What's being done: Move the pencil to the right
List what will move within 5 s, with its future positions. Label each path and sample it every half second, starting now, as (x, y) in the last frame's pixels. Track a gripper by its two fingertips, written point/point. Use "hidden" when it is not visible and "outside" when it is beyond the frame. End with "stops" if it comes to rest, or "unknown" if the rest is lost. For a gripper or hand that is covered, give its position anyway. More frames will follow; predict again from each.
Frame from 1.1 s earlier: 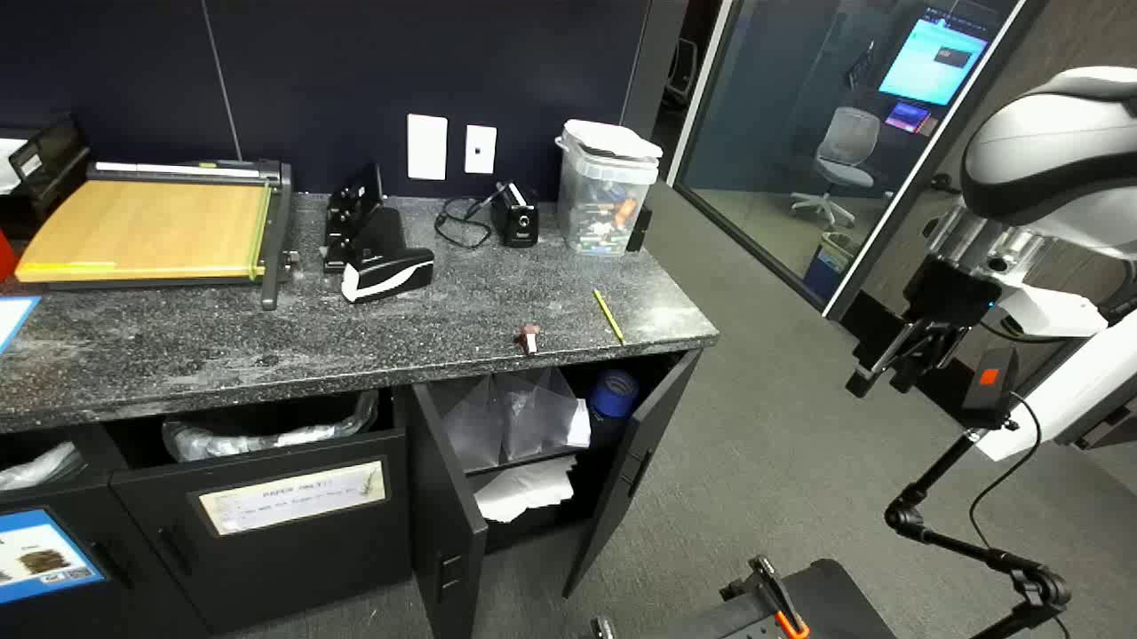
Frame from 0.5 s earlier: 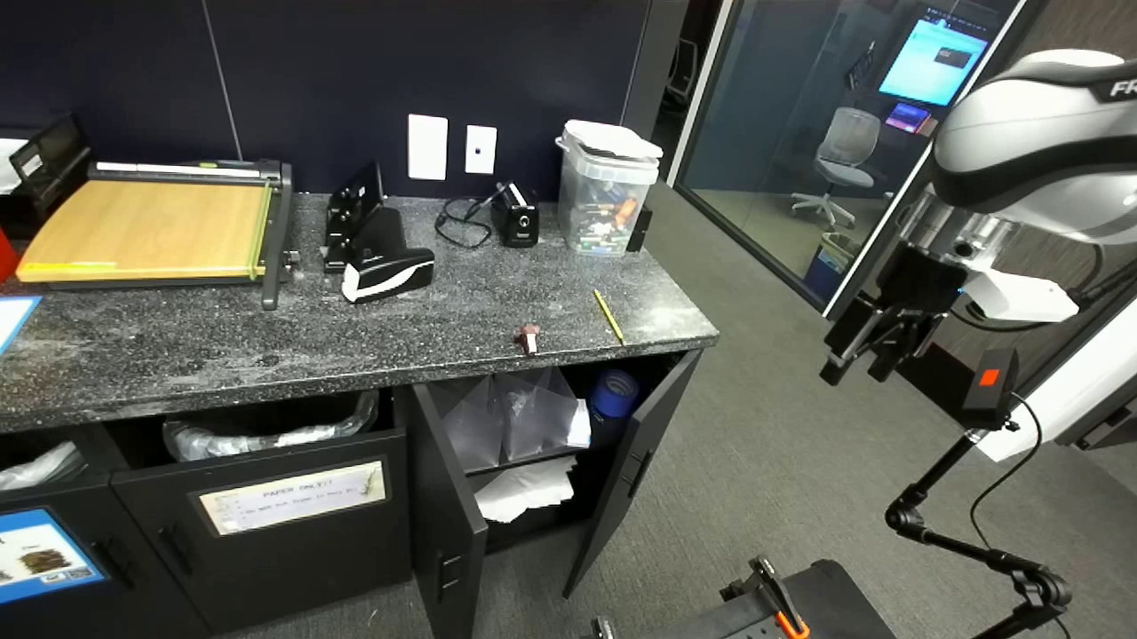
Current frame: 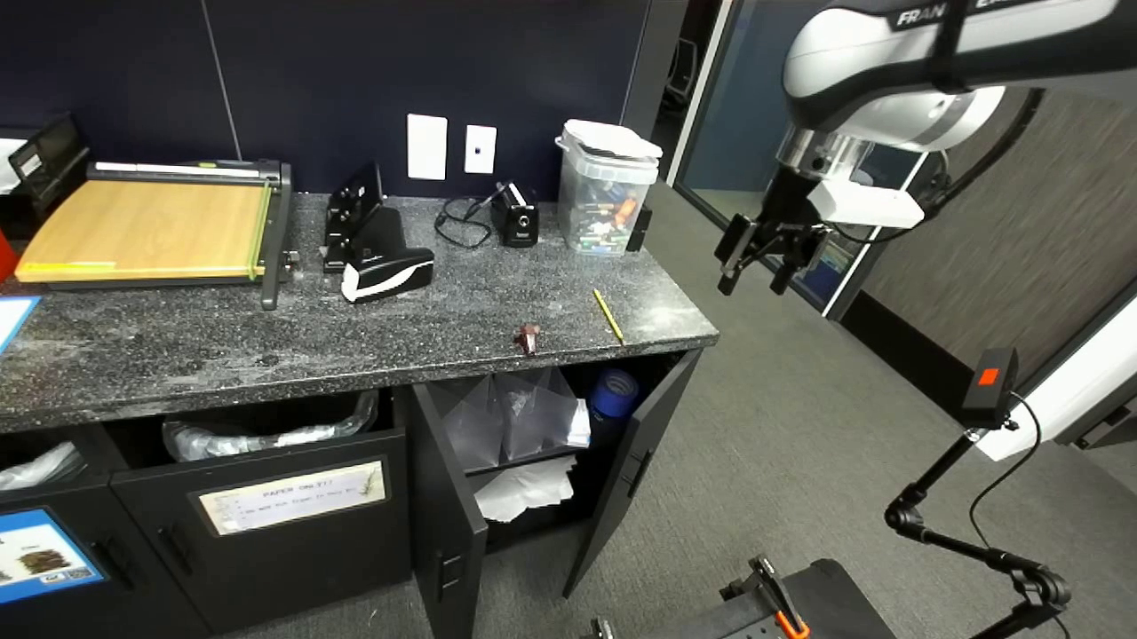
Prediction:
yellow pencil: (609, 316) (609, 316) (609, 316) (609, 316) (609, 316) (609, 316) (611, 318) (619, 319) (625, 316) (652, 319) (668, 318)
gripper: (776, 291)/(727, 292) (714, 284)/(668, 284) (671, 305)/(627, 304) (654, 323)/(611, 320) (645, 335)/(603, 330) (641, 340)/(603, 336) (630, 337)/(614, 335) (626, 336)/(622, 335) (630, 331)/(626, 331) (661, 337)/(657, 336) (694, 328)/(690, 328)

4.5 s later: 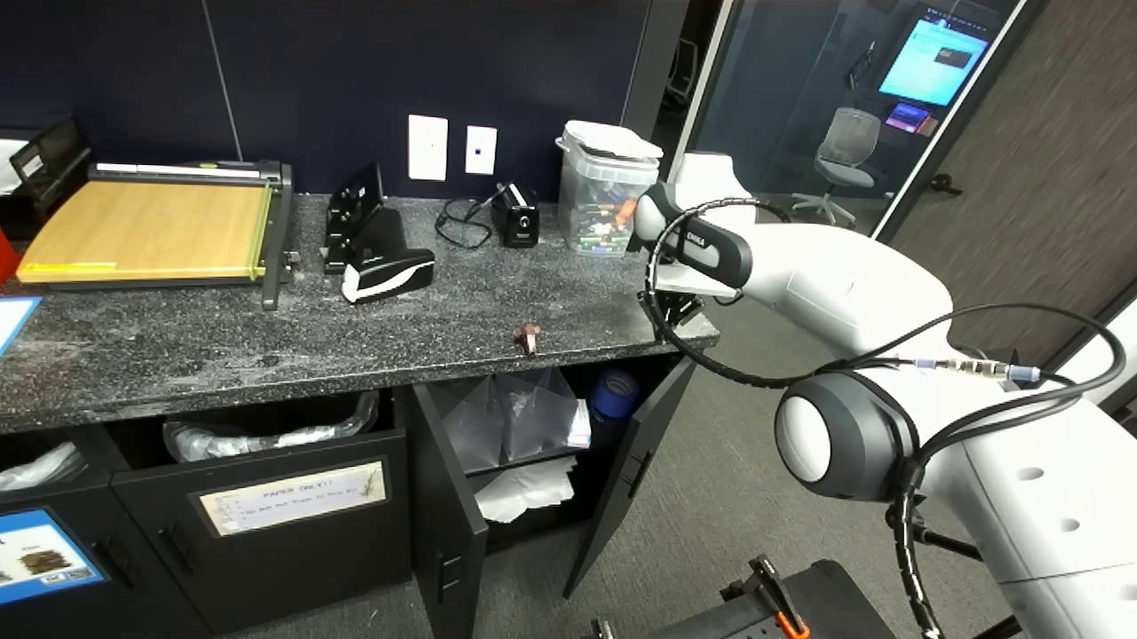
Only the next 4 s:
yellow pencil: (654, 319) (669, 318) (684, 317) (693, 315) (677, 310) (672, 310) (667, 312) (662, 322) (657, 327)
gripper: (663, 337)/(659, 336) (695, 328)/(691, 328) (707, 334)/(702, 334) (692, 339)/(688, 338) (672, 326)/(668, 324) (657, 320)/(654, 318) (651, 319)/(648, 316) (649, 327)/(646, 324) (654, 335)/(638, 321)

